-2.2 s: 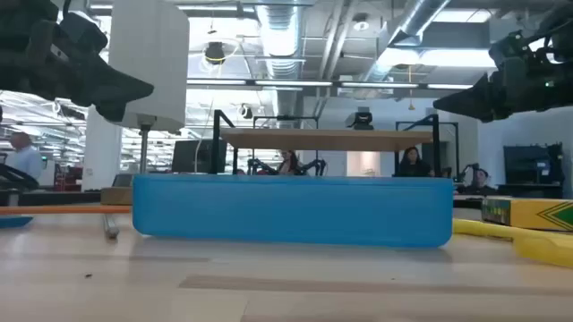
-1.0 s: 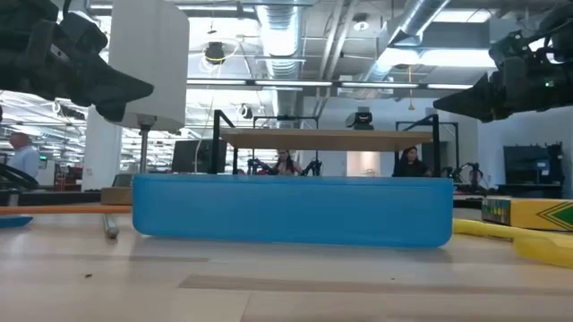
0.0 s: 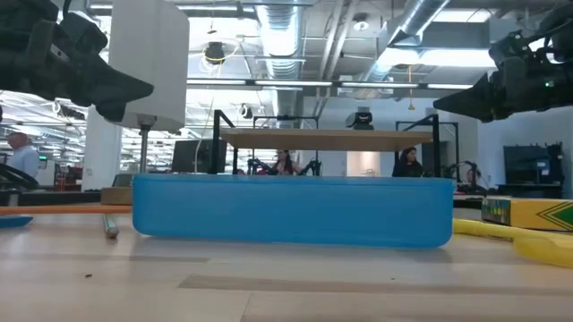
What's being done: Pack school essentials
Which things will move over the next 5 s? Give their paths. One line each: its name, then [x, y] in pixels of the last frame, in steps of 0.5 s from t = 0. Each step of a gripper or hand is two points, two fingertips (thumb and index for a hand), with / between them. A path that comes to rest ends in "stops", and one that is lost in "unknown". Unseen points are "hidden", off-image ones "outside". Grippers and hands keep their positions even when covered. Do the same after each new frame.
orange pencil: [64, 209] [64, 209] [64, 209] [64, 209] [64, 209] [64, 209] [79, 183] [102, 138] [153, 99] [269, 117] [306, 177]
robot's left gripper: [151, 94]/[151, 94] [151, 94]/[151, 94] [154, 92]/[154, 92] [141, 98]/[141, 98] [63, 142]/[46, 131] [17, 193]/outside [11, 222]/outside [5, 214]/[4, 215] [156, 86]/[156, 86] [243, 173]/[242, 173] [274, 189]/[268, 189]

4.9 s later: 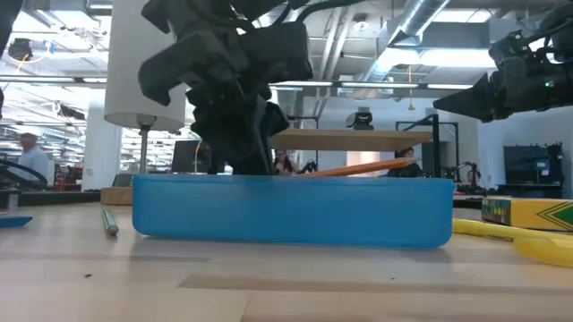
robot's left gripper: [269, 191]/[266, 191] [279, 142]/[268, 139] [244, 25]/[231, 8] outside outside outside [156, 5]/outside [150, 9]/outside stops
robot's right gripper: [434, 107]/[434, 108] [434, 107]/[434, 108] [434, 107]/[434, 108] [434, 107]/[434, 108] [434, 107]/[434, 108] [433, 79]/[433, 81] [429, 56]/[428, 58] [410, 64]/[409, 66] [472, 140]/[467, 147] [551, 135]/[513, 158] outside

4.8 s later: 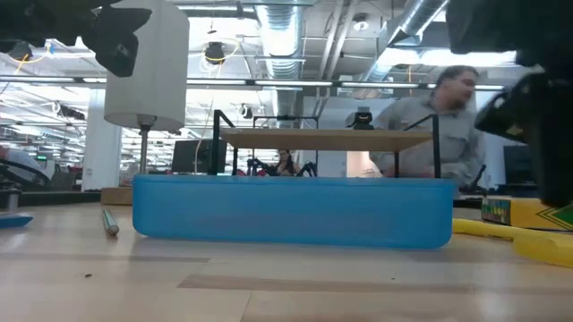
yellow scissors: [552, 250] [552, 250] [549, 249] hidden hidden hidden hidden hidden hidden hidden [273, 157]
hand on the left: outside [482, 178]/[483, 187] [439, 178]/[439, 186] outside [408, 172]/[406, 182] [540, 166]/[540, 178] outside outside outside outside outside
hand on the right: outside [483, 173]/[487, 182] [466, 167]/[470, 176] [531, 187]/[543, 194] [529, 150]/[536, 158] outside outside outside outside outside outside
robot's right gripper: outside/[566, 212] outside outside outside outside outside outside outside outside [439, 134]/[434, 136] [286, 124]/[286, 124]

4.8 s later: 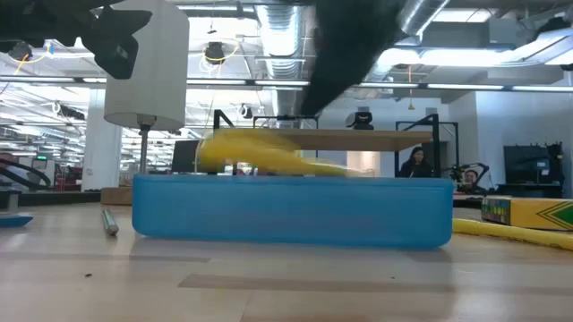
yellow highlighter: hidden hidden hidden hidden hidden hidden hidden hidden hidden [111, 140] [166, 176]
robot's left gripper: [150, 15]/outside [148, 19]/outside [104, 11]/outside outside outside outside outside outside outside [173, 127]/[173, 126] [241, 139]/[237, 138]
robot's right gripper: [304, 116]/[304, 117] [286, 124]/[286, 126] [315, 116]/[314, 117] [334, 62]/[333, 65] [338, 54]/[337, 57] [337, 54]/[336, 57] [337, 54]/[336, 57] [334, 55]/[333, 58] [352, 62]/[350, 64] outside outside

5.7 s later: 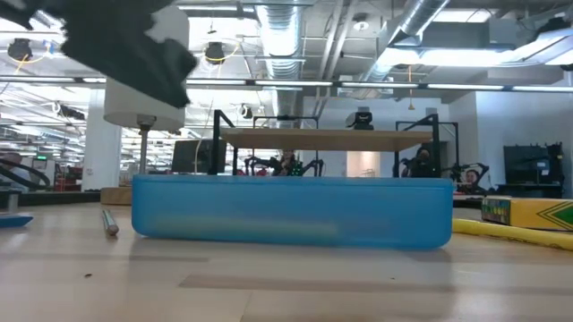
yellow highlighter: [243, 227] [246, 223] [250, 219] [252, 219] [252, 226] stops
teal pencil: [109, 224] [111, 223] [113, 222] [104, 220] [78, 217] [143, 185] [229, 146] hidden hidden hidden hidden
blue plastic pencil box: [292, 210] [296, 206] [299, 201] [301, 202] [300, 210] stops
robot's left gripper: [181, 106]/[164, 99] [118, 178]/[92, 178] [121, 232]/[94, 240] [87, 244]/[85, 244] [56, 225]/[56, 225] [90, 169]/[90, 169] [217, 126]/[217, 126] [292, 171]/[290, 170] [289, 79]/[284, 71] outside outside
robot's right gripper: outside outside outside outside outside outside outside outside outside/[407, 1] [466, 90]/[465, 92] outside

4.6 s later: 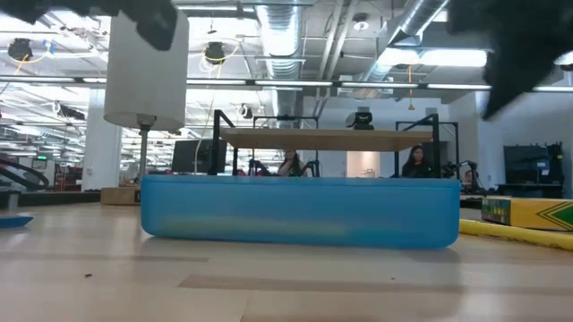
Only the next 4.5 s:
white and green stationery pack: hidden hidden hidden hidden hidden hidden [427, 82] [360, 186] [364, 215] [371, 219]
robot's right gripper: [492, 115]/[490, 118] outside outside outside outside outside [445, 50]/[445, 50] [371, 161]/[371, 161] [375, 129]/[365, 136] [452, 141]/[446, 147]

